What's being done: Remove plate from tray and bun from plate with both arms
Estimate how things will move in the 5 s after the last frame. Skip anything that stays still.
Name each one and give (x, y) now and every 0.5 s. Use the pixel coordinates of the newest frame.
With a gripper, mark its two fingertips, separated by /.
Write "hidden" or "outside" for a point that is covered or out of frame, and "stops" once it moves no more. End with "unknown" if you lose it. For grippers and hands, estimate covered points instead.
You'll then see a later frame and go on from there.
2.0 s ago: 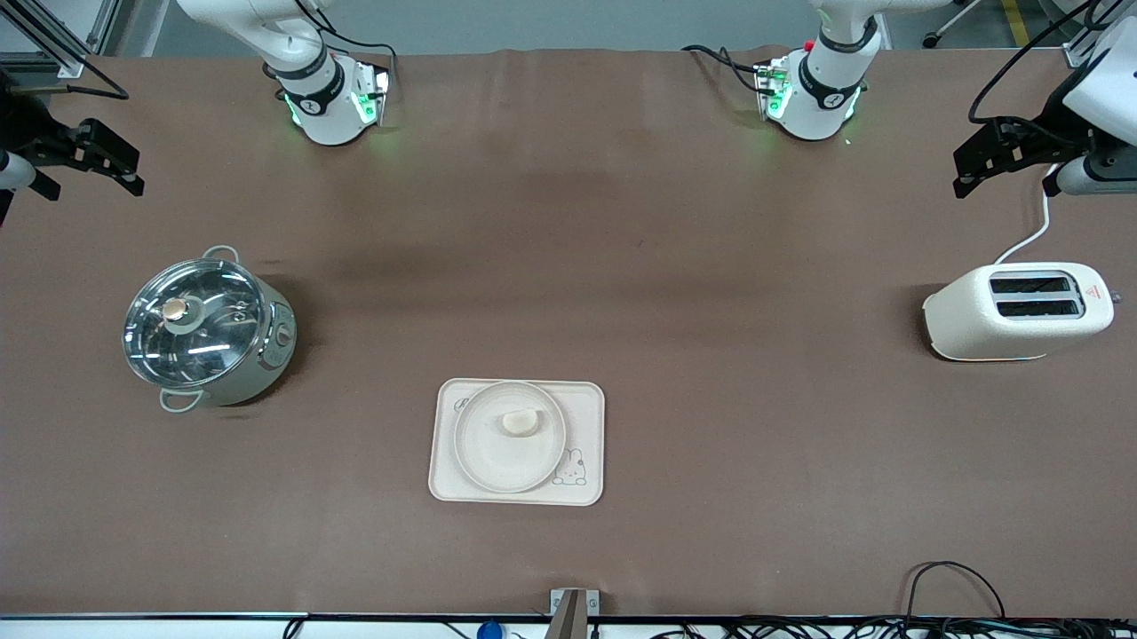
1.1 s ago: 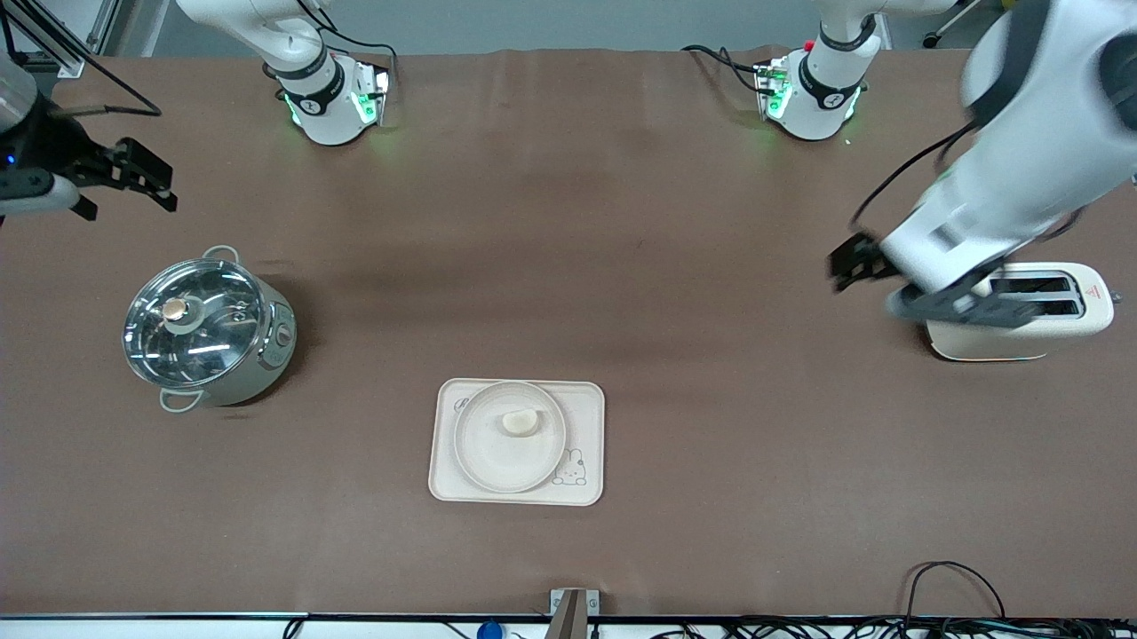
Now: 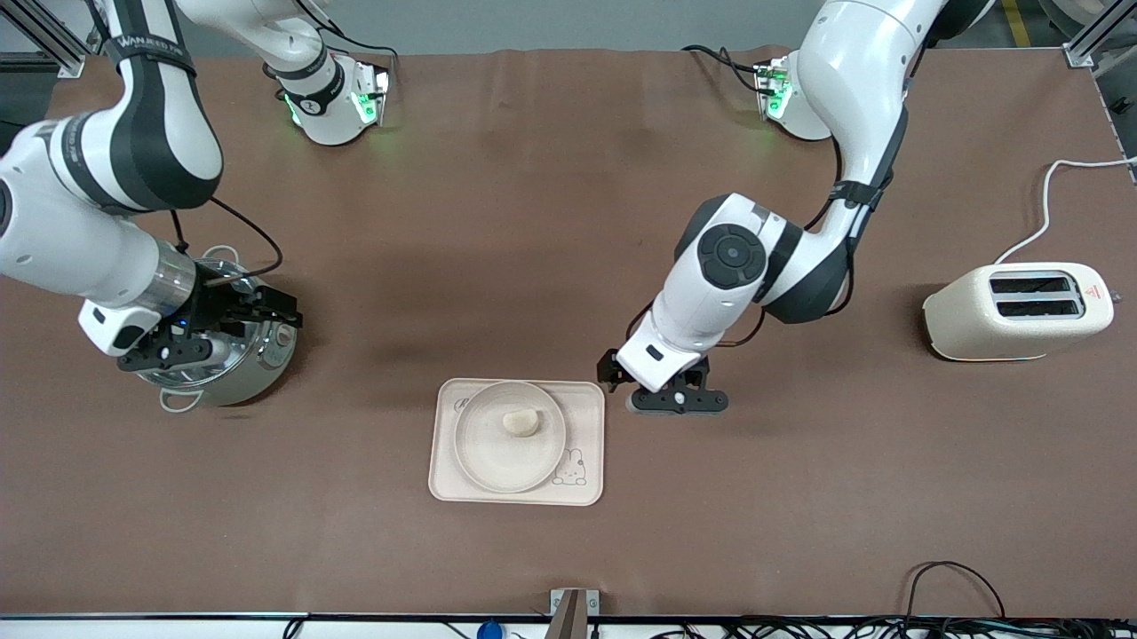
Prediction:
round cream plate: (510, 437) (510, 437) (510, 437) (510, 437) (511, 437) (516, 427) (524, 409) (519, 370) (518, 321) (514, 312) (523, 314)
small white bun: (521, 422) (521, 422) (521, 422) (521, 422) (521, 422) (526, 413) (533, 395) (528, 358) (526, 309) (521, 298) (530, 298)
robot's left gripper: (613, 388)/(668, 389) (697, 424)/(754, 427) (718, 430)/(776, 435) (720, 430)/(777, 434) (720, 430)/(777, 434) (718, 428)/(775, 433) (718, 427)/(776, 431) (723, 429)/(781, 433) (724, 428)/(782, 432) (688, 409)/(744, 414) (594, 350)/(647, 348)
robot's right gripper: (247, 332)/(300, 323) (361, 379)/(406, 374) (405, 417)/(440, 418) (436, 425)/(466, 425) (448, 433)/(470, 433) (463, 433)/(464, 433) (469, 428)/(471, 428) (463, 376)/(464, 376) (469, 314)/(471, 314) (456, 318)/(457, 318) (471, 317)/(473, 317)

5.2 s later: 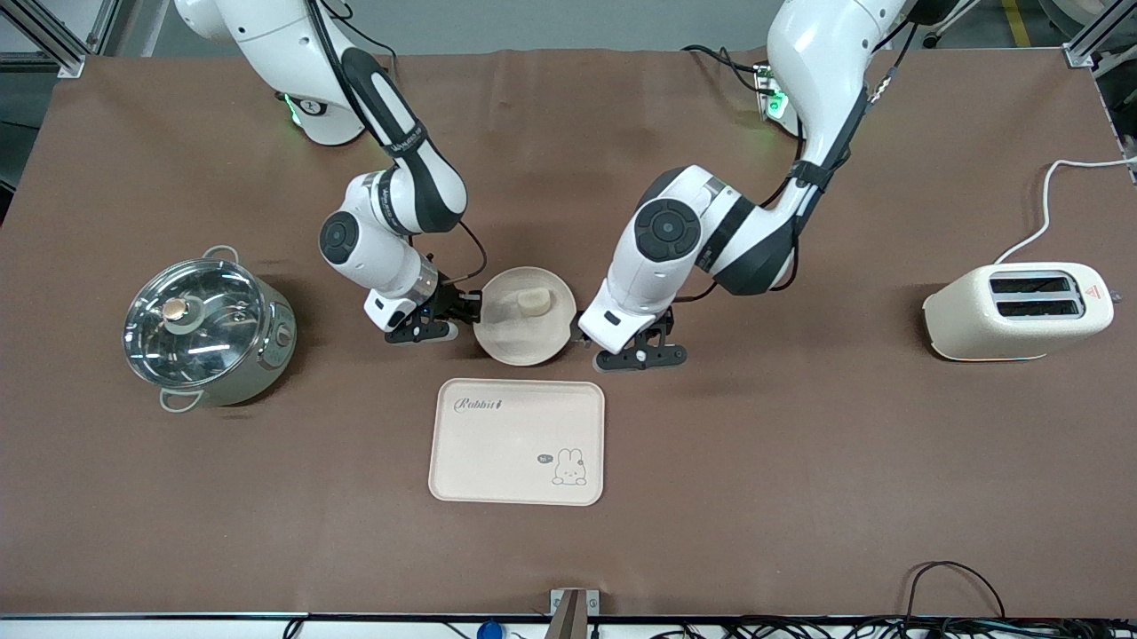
small white bun: (533, 298) (533, 298) hidden hidden hidden hidden (609, 362) (685, 388) (786, 423) (806, 428) (801, 426)
robot's left gripper: (588, 342)/(640, 338) (564, 321)/(613, 312) (522, 301)/(561, 290) (518, 303)/(551, 292) (527, 302)/(542, 297) (533, 301)/(536, 300) (570, 334)/(573, 333) (761, 423)/(764, 422) (828, 436)/(831, 435) (798, 432)/(807, 426) (811, 452)/(849, 428)
robot's right gripper: (470, 319)/(477, 318) (449, 322)/(485, 317) (387, 322)/(426, 318) (195, 283)/(245, 277) (41, 254)/(111, 254) (23, 217)/(97, 218) (12, 210)/(89, 210) (28, 207)/(105, 206) (28, 207)/(106, 206) (18, 207)/(97, 208) (18, 207)/(97, 207)

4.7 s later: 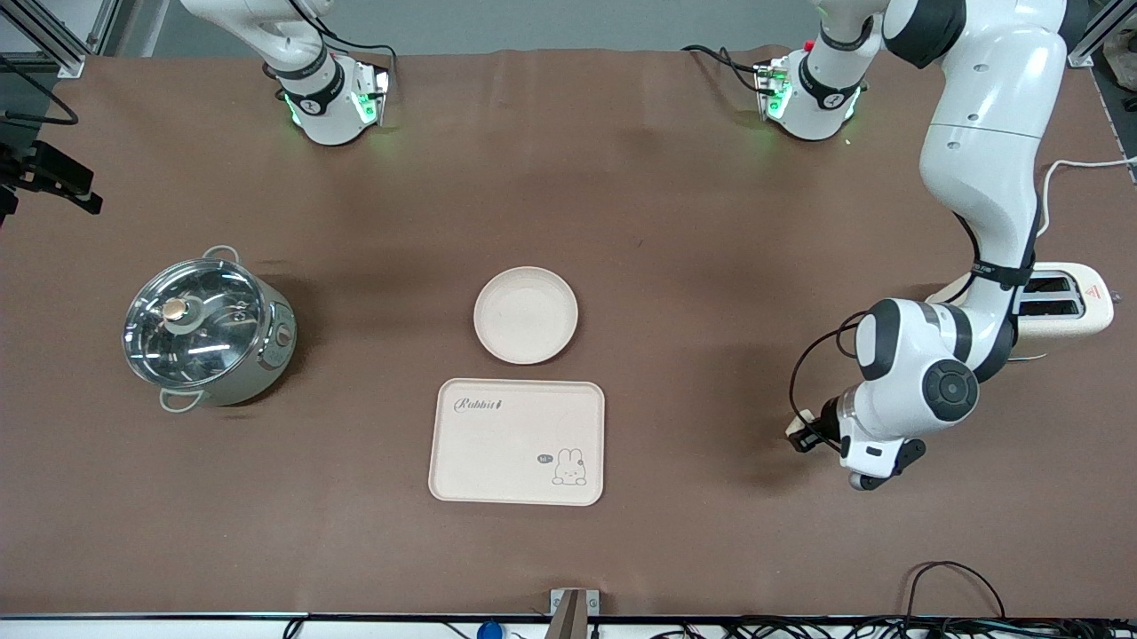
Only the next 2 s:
robot's left gripper: (795, 439)/(815, 426) (826, 446)/(868, 420) (870, 410)/(923, 384) (948, 323)/(1021, 305) (994, 211)/(1074, 203)

